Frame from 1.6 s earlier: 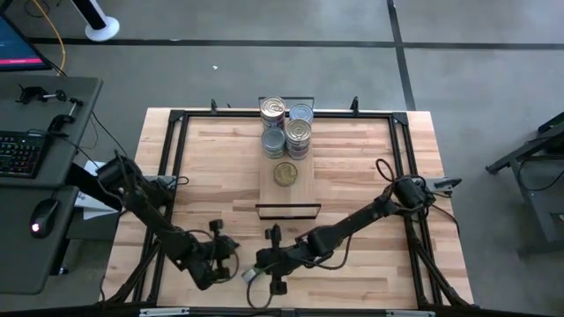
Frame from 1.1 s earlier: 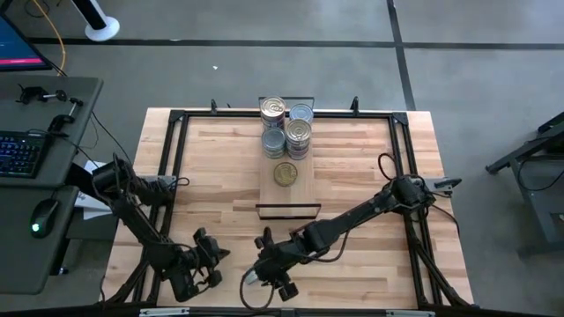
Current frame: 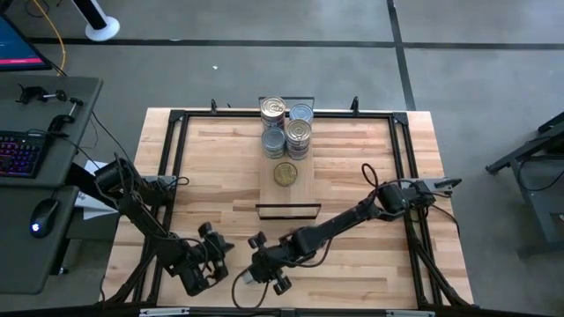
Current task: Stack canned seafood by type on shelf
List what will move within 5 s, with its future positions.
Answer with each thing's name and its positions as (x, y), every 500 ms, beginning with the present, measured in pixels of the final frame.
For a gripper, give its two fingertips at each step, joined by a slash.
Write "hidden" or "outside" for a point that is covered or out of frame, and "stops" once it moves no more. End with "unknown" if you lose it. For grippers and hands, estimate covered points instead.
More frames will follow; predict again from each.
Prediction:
short gold can with pull tab: (251, 276) (301, 270) (341, 251) (334, 188) (304, 169) (292, 173) (291, 170) (296, 168) (293, 167) (289, 167) (285, 167)
robot's left gripper: (234, 246)/(234, 246) (231, 237)/(231, 237) (239, 251)/(239, 251) (246, 246)/(246, 246) (251, 240)/(251, 240) (249, 243)/(249, 243) (245, 249)/(245, 249) stops
robot's right gripper: (258, 275)/(254, 267) (287, 272)/(286, 264) (351, 246)/(353, 239) (341, 191)/(342, 184) (307, 175)/(307, 169) (295, 178)/(293, 174) (296, 177)/(292, 173) (306, 170)/(302, 166) (305, 169)/(301, 166) (296, 171)/(293, 168) (296, 176)/(288, 171)

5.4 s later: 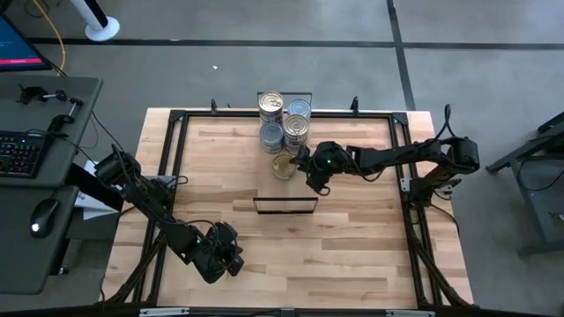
robot's left gripper: (242, 250)/(242, 250) (241, 252)/(241, 252) (241, 251)/(241, 251) (241, 251)/(241, 251) (241, 252)/(241, 252) (239, 255)/(239, 255) (227, 199)/(227, 199) (221, 180)/(221, 180) (220, 185)/(220, 185) (223, 179)/(223, 179) (223, 178)/(223, 178)
robot's right gripper: (297, 168)/(290, 162) (299, 175)/(292, 170) (293, 180)/(289, 176) (291, 177)/(291, 177) (290, 179)/(290, 179) (291, 172)/(291, 172) (333, 178)/(333, 178) (336, 206)/(336, 206) (347, 201)/(347, 201) (356, 190)/(356, 190) (355, 181)/(355, 181)

